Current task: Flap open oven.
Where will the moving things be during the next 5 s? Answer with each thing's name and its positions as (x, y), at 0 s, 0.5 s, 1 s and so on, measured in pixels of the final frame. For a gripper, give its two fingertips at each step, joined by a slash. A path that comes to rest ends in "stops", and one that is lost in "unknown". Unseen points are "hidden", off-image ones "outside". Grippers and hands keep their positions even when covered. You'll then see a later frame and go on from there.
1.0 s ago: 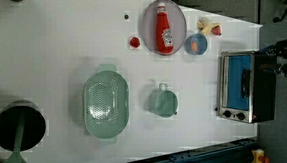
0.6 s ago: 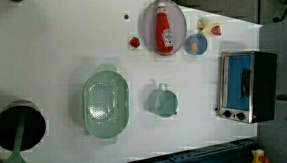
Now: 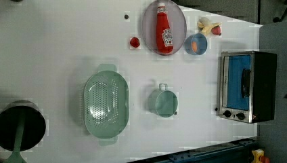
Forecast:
blue toaster oven door with black handle: (237, 83) (237, 83) (237, 83) (237, 83) (237, 83) (237, 83) (237, 83) (237, 83) (235, 83) (229, 83) (219, 82)
robot gripper: outside (268, 101)/(268, 104) (266, 97)/(266, 100) (262, 91)/(262, 94) (256, 86)/(256, 89) (249, 83)/(249, 86) (248, 81)/(248, 85) (247, 82)/(247, 86) (241, 82)/(241, 85) (227, 81)/(227, 84) (209, 82)/(209, 85)

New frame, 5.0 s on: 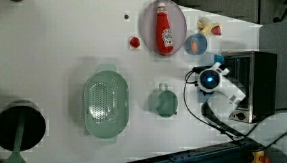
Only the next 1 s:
robot gripper: (208, 82)/(208, 85) (199, 83)/(199, 86) (192, 78)/(194, 82)

